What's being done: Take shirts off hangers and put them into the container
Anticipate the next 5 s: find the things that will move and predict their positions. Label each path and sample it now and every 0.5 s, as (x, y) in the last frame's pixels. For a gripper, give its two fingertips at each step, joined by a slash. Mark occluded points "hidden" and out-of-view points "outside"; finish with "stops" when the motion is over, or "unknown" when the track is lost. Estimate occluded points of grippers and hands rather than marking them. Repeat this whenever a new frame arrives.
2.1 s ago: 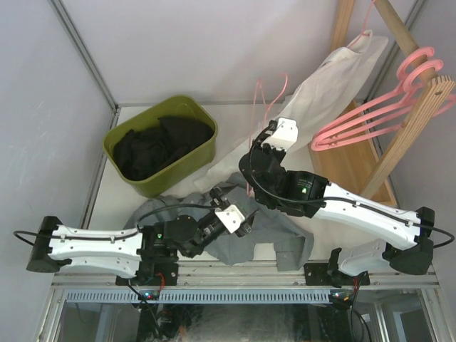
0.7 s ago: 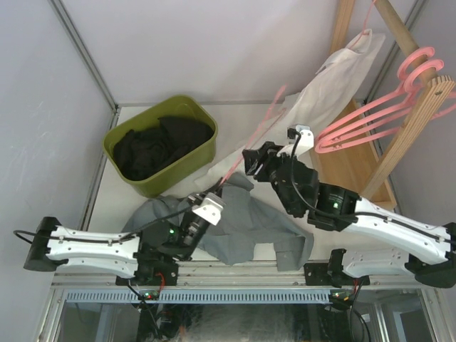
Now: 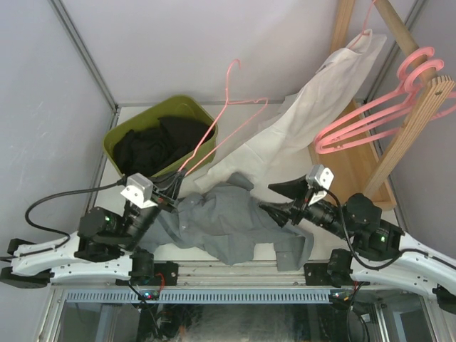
thin pink wire hanger: (224, 121) (241, 120) (273, 118) (311, 114) (354, 91) (384, 83) (382, 105) stops
gray shirt: (219, 223) (219, 223) (219, 223) (219, 223) (219, 223) (219, 223) (219, 223) (219, 223) (219, 223) (221, 223) (234, 222)
robot's left gripper: (187, 167)/(187, 167) (187, 164)/(187, 164) (216, 158)/(216, 158) (254, 133)/(254, 133) (293, 104)/(293, 104) (317, 94)/(317, 94) (285, 101)/(299, 120) (224, 154)/(243, 171) (180, 198)/(205, 199) (187, 213)/(210, 215) (217, 218)/(228, 221)
robot's right gripper: (258, 201)/(268, 185) (258, 225)/(266, 203) (257, 225)/(265, 204) (263, 226)/(271, 205) (270, 226)/(279, 205) (274, 225)/(284, 205) (274, 223)/(285, 203) (267, 217)/(279, 199) (259, 211)/(272, 195) (256, 210)/(269, 194) (255, 209)/(269, 193)

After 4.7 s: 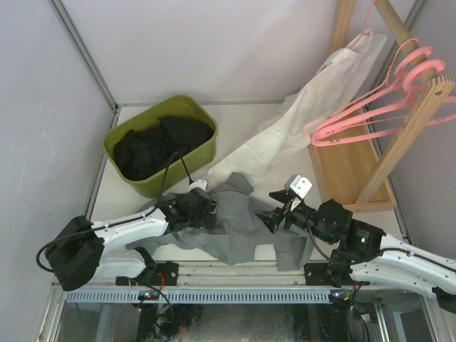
gray shirt: (222, 223) (241, 222) (212, 202) (184, 156) (167, 147) (167, 154) (167, 156) (167, 156) (167, 156) (165, 153) (165, 152)
robot's left gripper: (191, 219)/(213, 222) (225, 219)/(225, 219) (187, 178)/(187, 178) (145, 129)/(145, 129) (124, 92)/(124, 92) (162, 145)/(172, 145) (135, 129)/(162, 125) (142, 190)/(163, 184) (169, 213)/(191, 206) (168, 214)/(190, 203) (174, 203)/(194, 192)
robot's right gripper: (255, 211)/(269, 194) (257, 207)/(271, 191) (263, 201)/(279, 187) (263, 201)/(280, 187) (263, 200)/(280, 187) (262, 202)/(278, 188) (258, 202)/(273, 188) (241, 210)/(254, 195) (243, 208)/(257, 193) (246, 208)/(260, 193) (249, 208)/(263, 194)

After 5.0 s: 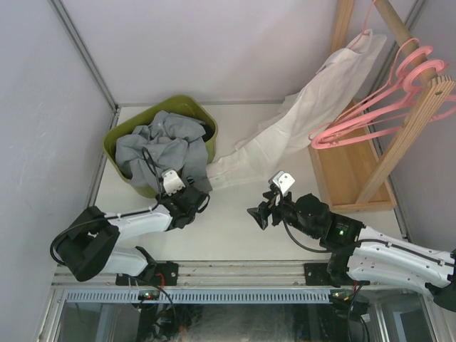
gray shirt: (165, 152) (164, 150) (164, 150) (161, 141) (159, 133) (159, 136) (162, 138) (163, 140) stops
robot's left gripper: (174, 202)/(194, 191) (180, 199)/(193, 190) (185, 194)/(185, 194) (188, 176)/(188, 176) (161, 120)/(161, 120) (182, 153)/(186, 152) (168, 143)/(187, 140) (160, 128)/(171, 124) (165, 153)/(179, 148) (188, 112)/(206, 113) (251, 67)/(271, 76)
robot's right gripper: (249, 208)/(263, 194) (250, 208)/(264, 194) (251, 207)/(266, 193) (252, 208)/(267, 193) (253, 207)/(268, 193) (257, 207)/(272, 194) (255, 208)/(270, 195) (254, 208)/(268, 194) (254, 208)/(268, 195) (252, 210)/(267, 196) (261, 222)/(277, 209)

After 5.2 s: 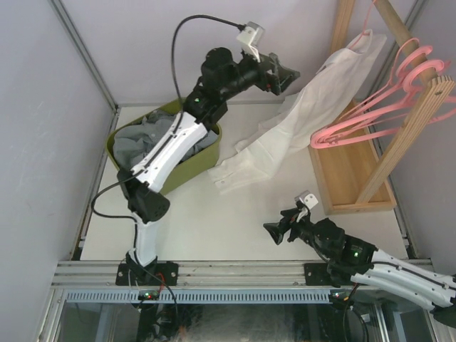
white shirt: (306, 114) (306, 114) (308, 113) (311, 110) (310, 106) (294, 121) (275, 144) (269, 164) (265, 172) stops
thin pink wire hanger: (351, 64) (351, 64) (354, 62) (355, 57) (347, 51) (314, 73) (277, 120) (260, 158) (257, 176) (258, 181) (258, 180)
robot's left gripper: (280, 63)/(299, 74) (302, 87)/(316, 96) (312, 85)/(313, 86) (316, 83)/(316, 83) (311, 54)/(311, 54) (278, 86)/(278, 86) (242, 142)/(242, 142) (223, 181)/(223, 181) (221, 204)/(221, 204) (225, 211)/(225, 211) (226, 212)/(226, 212)
robot's right gripper: (265, 224)/(281, 212) (268, 224)/(283, 213) (270, 224)/(286, 214) (273, 223)/(289, 214) (273, 222)/(290, 213) (273, 221)/(289, 212) (271, 215)/(285, 208) (251, 193)/(267, 190) (239, 184)/(257, 187) (242, 187)/(258, 194) (240, 189)/(255, 195)

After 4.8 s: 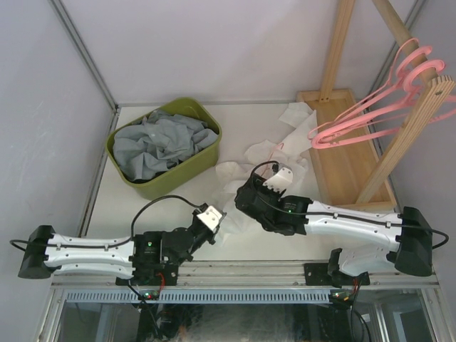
white shirt: (265, 173) (265, 175) (258, 177) (254, 177) (249, 194) (248, 215) (249, 217) (249, 217) (249, 217) (249, 218) (244, 217)
thin pink wire hanger: (259, 181) (257, 177) (256, 168) (243, 170) (236, 176) (231, 188) (230, 192) (229, 196) (228, 197) (227, 200) (220, 198)
robot's left gripper: (225, 212)/(225, 212) (227, 214)/(231, 218) (217, 202)/(235, 222) (212, 186)/(230, 205) (183, 173)/(200, 191) (208, 183)/(218, 205) (216, 184)/(228, 205) (216, 177)/(228, 194) (223, 182)/(227, 187) (223, 184)/(223, 184) (208, 173)/(208, 173)
robot's right gripper: (241, 189)/(257, 196) (242, 187)/(243, 187) (254, 187)/(255, 187) (252, 194)/(253, 193) (263, 186)/(263, 184) (253, 200)/(254, 199) (250, 208)/(250, 208) (249, 210)/(249, 209) (248, 211)/(248, 211) (246, 212)/(247, 210) (251, 204)/(258, 194)

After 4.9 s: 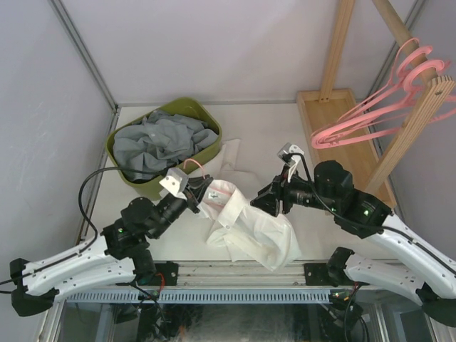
white shirt: (245, 217) (237, 217) (234, 217) (231, 216) stops
thin pink wire hanger: (221, 199) (213, 196) (210, 195) (207, 195) (204, 194) (201, 194) (200, 194) (200, 194) (204, 193) stops
robot's left gripper: (211, 176)/(211, 176) (200, 175)/(200, 175) (198, 176)/(198, 176) (193, 175)/(193, 175) (185, 174)/(185, 174) (186, 174)/(186, 174) (186, 174)/(186, 174) (185, 174)/(185, 174) (192, 171)/(192, 171) (195, 173)/(195, 173) (191, 174)/(191, 174)
robot's right gripper: (251, 201)/(258, 193) (249, 206)/(252, 202) (249, 205)/(252, 201) (254, 199)/(255, 198) (259, 195)/(266, 189) (256, 206)/(261, 201) (266, 198)/(267, 197) (271, 190)/(274, 188) (222, 201)/(236, 191) (225, 190)/(235, 185) (249, 176)/(250, 176)

